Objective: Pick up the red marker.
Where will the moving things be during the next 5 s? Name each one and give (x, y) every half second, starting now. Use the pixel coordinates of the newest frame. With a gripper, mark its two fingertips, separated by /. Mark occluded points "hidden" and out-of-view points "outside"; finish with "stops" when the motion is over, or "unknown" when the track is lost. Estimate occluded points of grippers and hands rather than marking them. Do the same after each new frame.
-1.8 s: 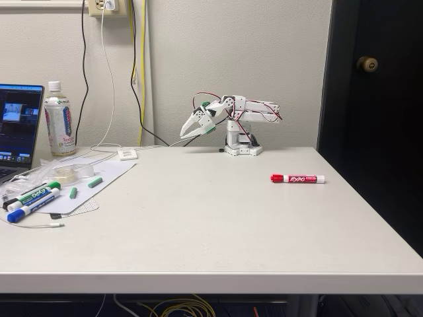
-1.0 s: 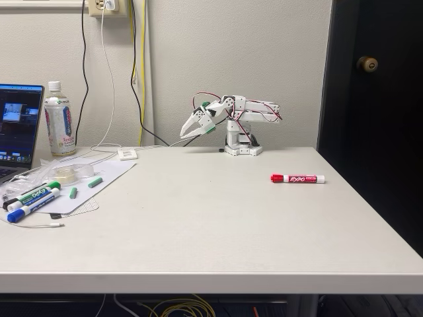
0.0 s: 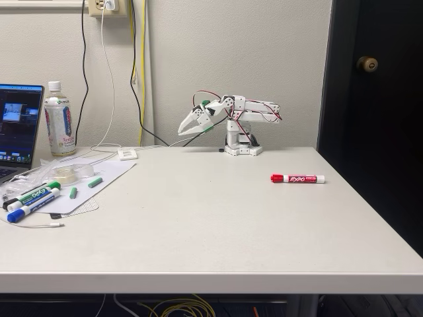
white robot gripper: (178, 132)/(179, 135) (174, 104)/(174, 107) (197, 92)/(197, 95) (231, 89)/(230, 91) (248, 96)/(247, 97) (262, 104)/(261, 105) (271, 116)/(270, 117) (274, 139)/(272, 140) (285, 146)/(283, 146) (286, 159)/(284, 159) (290, 162)/(288, 162)

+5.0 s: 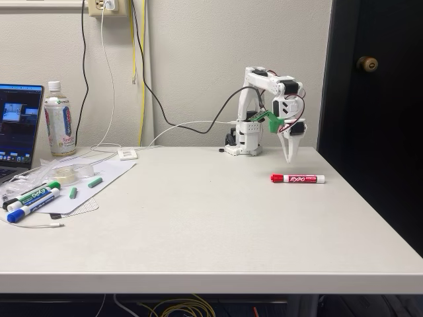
white robot gripper: (290, 162)/(288, 162) (295, 170)/(292, 169) (297, 173)/(294, 172) (297, 172)/(294, 171) (295, 168)/(291, 166) (295, 169)/(290, 166) (296, 174)/(290, 170) (297, 179)/(290, 174) (298, 183)/(291, 179) stops

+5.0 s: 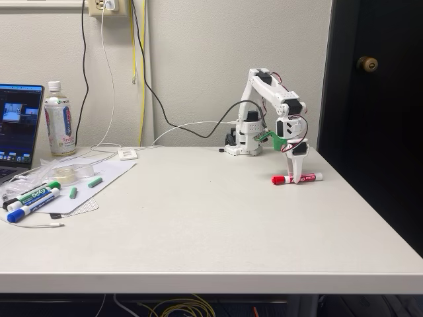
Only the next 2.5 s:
red Expo marker: (297, 178) (297, 177) (288, 126) (275, 106) (262, 86) (254, 73)
white robot gripper: (296, 183)/(292, 180) (296, 182)/(292, 178) (286, 129)/(281, 128) (273, 106)/(269, 109) (260, 84)/(257, 89) (252, 70)/(250, 77)

